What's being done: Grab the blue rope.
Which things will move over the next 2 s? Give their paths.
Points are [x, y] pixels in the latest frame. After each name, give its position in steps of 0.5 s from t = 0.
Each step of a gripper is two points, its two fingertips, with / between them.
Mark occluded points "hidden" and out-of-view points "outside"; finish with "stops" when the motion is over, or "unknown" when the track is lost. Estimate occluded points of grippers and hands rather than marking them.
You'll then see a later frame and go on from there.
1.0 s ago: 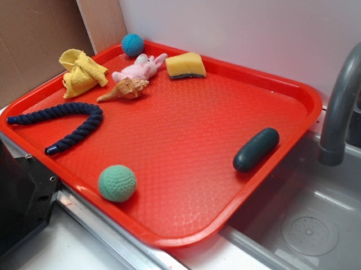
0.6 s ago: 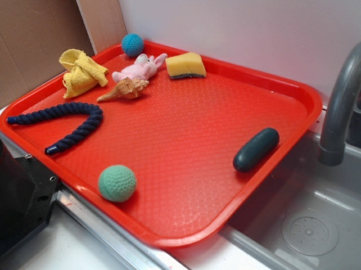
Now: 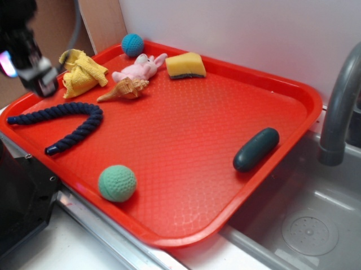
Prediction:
dark blue rope: [65, 123] [65, 123] [65, 122] [70, 113] [89, 74]
robot's right gripper: [13, 73]/[43, 89] [49, 126]/[72, 142] [59, 137]/[76, 149] [68, 139]/[77, 146] [69, 78]/[79, 84]

